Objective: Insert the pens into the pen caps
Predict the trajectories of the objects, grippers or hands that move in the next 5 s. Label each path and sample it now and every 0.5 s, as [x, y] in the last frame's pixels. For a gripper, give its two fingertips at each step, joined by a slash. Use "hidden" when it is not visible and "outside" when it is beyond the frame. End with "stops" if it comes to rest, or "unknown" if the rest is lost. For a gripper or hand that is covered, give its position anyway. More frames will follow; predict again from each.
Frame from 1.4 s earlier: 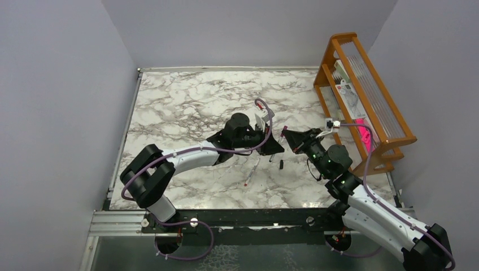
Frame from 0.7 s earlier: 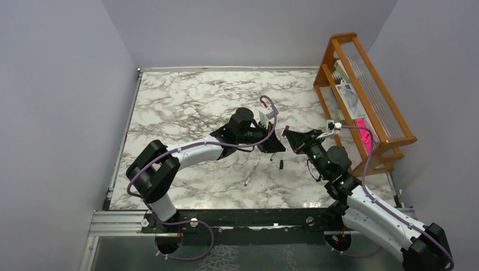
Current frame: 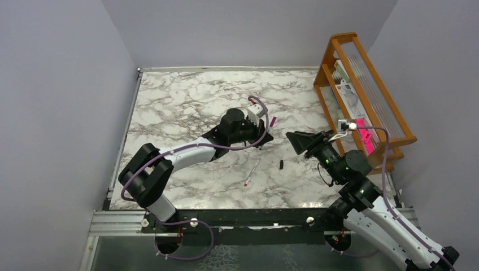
white pen with dark end: [266, 136] [252, 136] [239, 136] stops
magenta pen cap: [273, 121] hidden hidden hidden [237, 124] stops
robot's left gripper: [271, 136]/[272, 136] [244, 137]/[245, 137] [234, 134]/[236, 135] [233, 134]/[236, 135] [244, 131]/[247, 132] [251, 171]/[256, 175] [251, 174]/[254, 175] [254, 176]/[254, 176] [262, 172]/[262, 172] [268, 165]/[269, 165] [266, 162]/[272, 167]
robot's right gripper: [287, 132]/[294, 132] [281, 143]/[288, 143] [277, 147]/[284, 148] [277, 148]/[283, 148] [277, 148]/[283, 148] [280, 146]/[286, 147] [281, 147]/[286, 147] [280, 148]/[285, 148] [272, 151]/[281, 151] [270, 151]/[275, 151] [271, 153]/[271, 153]

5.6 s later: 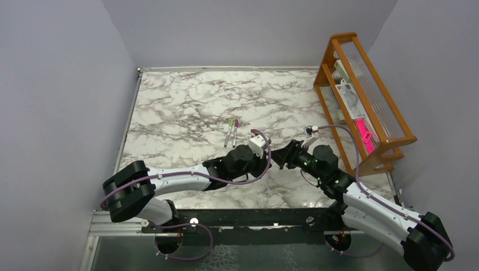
white pen with red end: hidden [242, 154] [241, 154] [241, 154] [240, 154] [240, 155] [240, 155] [240, 155] [240, 155] [243, 156] [251, 159]
black pen cap: [281, 164] [281, 164] [281, 164] [281, 164] hidden hidden hidden hidden hidden hidden [273, 149]
robot's left gripper: [269, 163]/[270, 164] [247, 154]/[248, 154] [243, 153]/[244, 154] [243, 154]/[244, 155] [243, 154]/[243, 154] [242, 156]/[243, 156] [243, 156]/[243, 156] [243, 156]/[243, 156] [242, 155]/[243, 155] [243, 155]/[244, 155] [261, 159]/[261, 160]
robot's right gripper: [269, 152]/[275, 152] [276, 157]/[281, 157] [286, 164]/[287, 164] [282, 167]/[283, 167] [275, 163]/[276, 163] [275, 159]/[276, 159] [266, 152]/[278, 148] [270, 158]/[282, 153] [275, 160]/[281, 157] [276, 158]/[277, 158] [276, 146]/[277, 146]

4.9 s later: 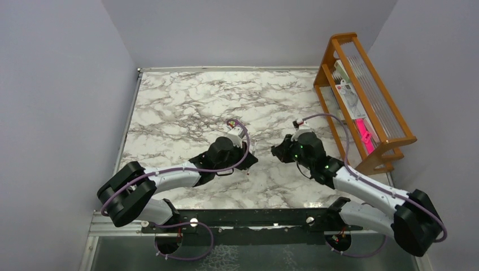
white pen with red end: [249, 159] [257, 161] [265, 164] [267, 165] [267, 165] [267, 165] [267, 165] [268, 165] [268, 163] [268, 160] [269, 156]
black pen cap: [273, 150] [274, 144] [274, 138] [273, 137] [273, 138] [272, 141] [272, 141] [272, 146] [272, 146] [272, 143] [273, 140]
robot's left gripper: [256, 159]/[257, 159] [270, 163]/[270, 163] [273, 165]/[274, 165] [273, 166]/[274, 166] [273, 166]/[274, 166] [273, 166]/[274, 166] [273, 166]/[273, 166] [274, 166]/[274, 166] [274, 161]/[275, 161] [273, 158]/[273, 158] [274, 153]/[274, 154]
robot's right gripper: [274, 149]/[275, 149] [279, 134]/[280, 134] [276, 133]/[277, 133] [274, 136]/[274, 136] [273, 137]/[273, 137] [273, 139]/[273, 139] [273, 141]/[273, 141] [272, 145]/[273, 145] [273, 145]/[273, 145] [271, 143]/[272, 143] [272, 140]/[273, 140]

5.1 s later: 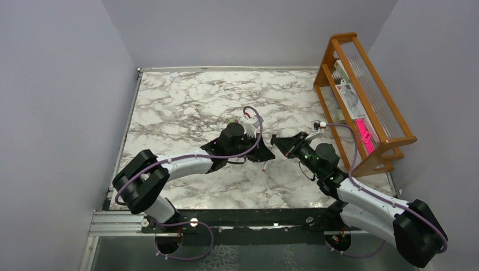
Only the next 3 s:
white pen with red end: [269, 155] [260, 139] [249, 121] hidden [240, 134] stops
black pen cap: [273, 139] [263, 122] [251, 106] hidden hidden hidden [240, 122]
robot's left gripper: [273, 154]/[274, 154] [266, 138]/[267, 138] [250, 120]/[251, 121] [240, 131]/[241, 131] [238, 132]/[241, 133] [239, 130]/[242, 130] [235, 116]/[241, 117]
robot's right gripper: [272, 140]/[273, 140] [273, 145]/[277, 145] [277, 149]/[281, 149] [276, 153]/[279, 153] [276, 154]/[279, 154] [275, 153]/[279, 153] [268, 144]/[283, 141]

